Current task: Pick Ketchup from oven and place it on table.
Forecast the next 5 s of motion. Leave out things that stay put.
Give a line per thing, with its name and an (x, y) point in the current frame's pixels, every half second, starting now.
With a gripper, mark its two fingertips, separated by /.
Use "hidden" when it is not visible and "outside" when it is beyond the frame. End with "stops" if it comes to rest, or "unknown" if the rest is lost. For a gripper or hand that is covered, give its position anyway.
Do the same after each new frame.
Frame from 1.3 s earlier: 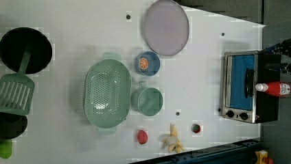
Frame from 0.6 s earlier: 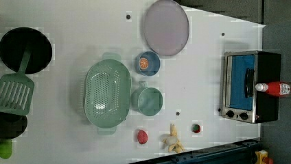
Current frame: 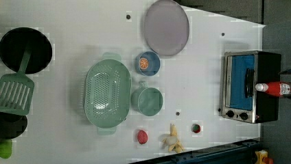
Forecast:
red ketchup bottle: (276, 89) (276, 89) (276, 89) (276, 87) (281, 84) (286, 80) (270, 73) (218, 70) (197, 82) (189, 83) (188, 83)
black robot gripper: (279, 72)/(286, 97) (284, 78)/(288, 100) (287, 77)/(287, 98) (280, 76)/(282, 96) outside outside outside (219, 59)/(228, 73) (199, 71)/(206, 85) (189, 72)/(199, 87) (215, 70)/(225, 87)

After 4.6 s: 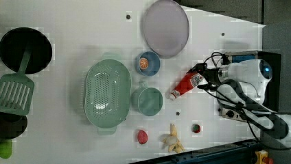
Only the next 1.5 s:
black robot gripper: (188, 72)/(198, 87) (218, 70)/(229, 87) (249, 67)/(260, 87) (266, 66)/(277, 87)

